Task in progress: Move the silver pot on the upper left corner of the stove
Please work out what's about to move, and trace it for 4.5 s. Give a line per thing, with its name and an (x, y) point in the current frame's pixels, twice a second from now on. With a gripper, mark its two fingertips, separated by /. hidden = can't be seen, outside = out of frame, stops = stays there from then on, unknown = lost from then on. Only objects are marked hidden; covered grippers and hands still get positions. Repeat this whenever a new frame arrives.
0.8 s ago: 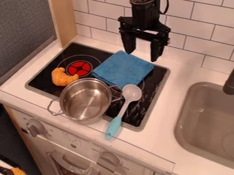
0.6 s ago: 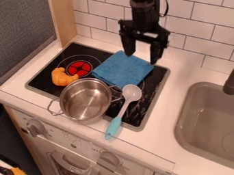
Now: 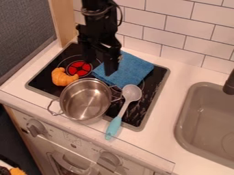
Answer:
silver pot: (86, 101) (86, 101) (86, 101) (87, 99) (95, 89) (75, 41) (73, 44) (71, 47) (74, 51) (78, 54)
black robot gripper: (89, 62)/(109, 76) (68, 79)/(86, 94) (58, 90)/(74, 102) (60, 94)/(70, 102) (74, 84)/(78, 87) (55, 47)/(60, 49) (54, 49)/(58, 51) (53, 51)/(56, 52) (58, 49)/(70, 50) (63, 46)/(84, 48)

